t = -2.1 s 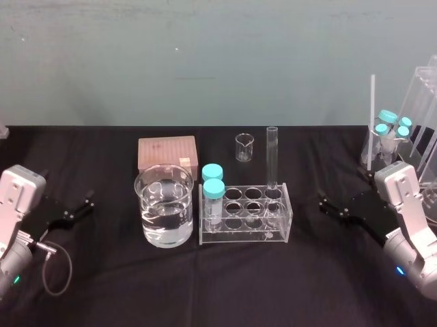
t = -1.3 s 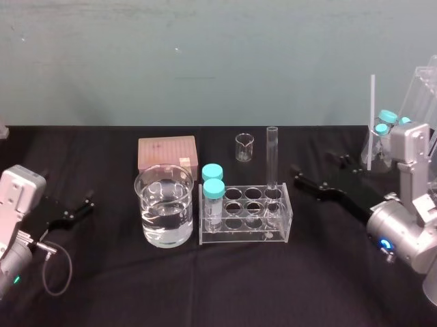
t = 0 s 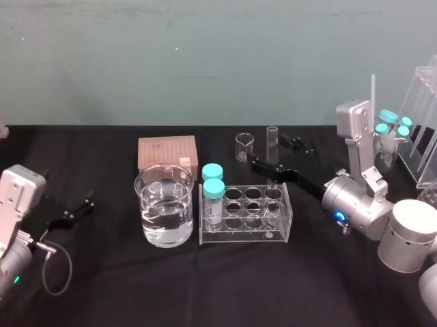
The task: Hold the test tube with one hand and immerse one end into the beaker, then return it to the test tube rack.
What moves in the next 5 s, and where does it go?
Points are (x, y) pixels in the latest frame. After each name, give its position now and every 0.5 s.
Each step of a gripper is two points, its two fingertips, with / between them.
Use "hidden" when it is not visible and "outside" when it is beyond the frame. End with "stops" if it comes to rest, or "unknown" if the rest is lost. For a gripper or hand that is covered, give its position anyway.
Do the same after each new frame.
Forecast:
glass test tube: (272, 175) (272, 175) (272, 175) (272, 175) (272, 175) (270, 174) (272, 164) (286, 130) (298, 108) stops
robot's right gripper: (247, 151)/(278, 137) (246, 156)/(277, 141) (247, 154)/(275, 141) (255, 151)/(269, 144) (259, 149)/(266, 146) (255, 148)/(263, 144) (257, 138)/(264, 134) (268, 106)/(276, 102) (290, 76)/(298, 71) (289, 78)/(298, 73) (289, 80)/(298, 75)

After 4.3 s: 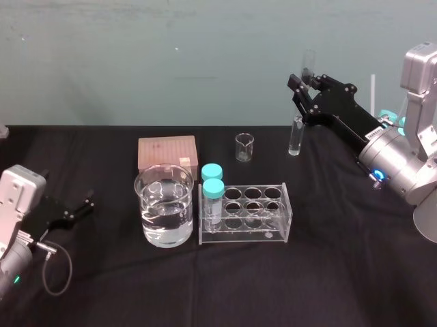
glass test tube: (302, 104) (301, 106) (300, 109) (300, 110) (250, 104) (199, 107) (166, 126) (158, 147) (158, 157) (159, 168) (161, 174)
robot's right gripper: (290, 76)/(299, 72) (289, 79)/(298, 74) (289, 81)/(298, 77) (289, 83)/(297, 78) (248, 72)/(256, 67) (165, 82)/(172, 75) (141, 104)/(148, 97) (136, 121)/(143, 114) (137, 133)/(143, 127) (138, 143)/(144, 137) (141, 149)/(147, 143)

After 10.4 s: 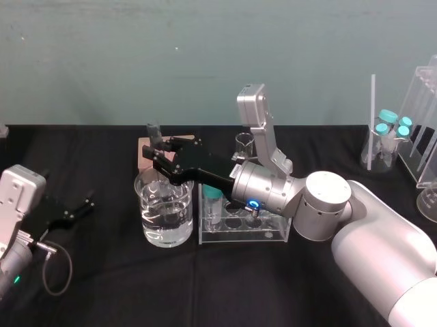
glass test tube: (163, 172) (164, 172) (165, 172) (165, 168) (164, 159) (173, 125) (225, 89) (269, 109) (276, 137) (278, 145) (277, 147)
robot's right gripper: (142, 148)/(148, 142) (144, 148)/(150, 142) (144, 148)/(150, 142) (144, 149)/(150, 142) (145, 134)/(151, 128) (148, 103)/(155, 95) (214, 54)/(222, 47) (257, 87)/(265, 82) (264, 113)/(272, 108) (266, 120)/(274, 116) (265, 121)/(273, 117)

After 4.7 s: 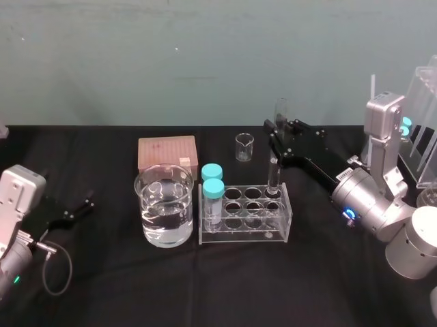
glass test tube: (277, 146) (277, 148) (274, 156) (272, 163) (271, 168) (271, 171) (270, 174) (269, 176) stops
robot's right gripper: (265, 121)/(273, 117) (264, 122)/(272, 118) (261, 130)/(269, 126) (259, 136)/(267, 132) (259, 141)/(267, 137) (256, 145)/(264, 141) (256, 149)/(264, 145) (257, 149)/(264, 145) (251, 151)/(268, 141) (245, 149)/(276, 132) (295, 103)/(333, 88)

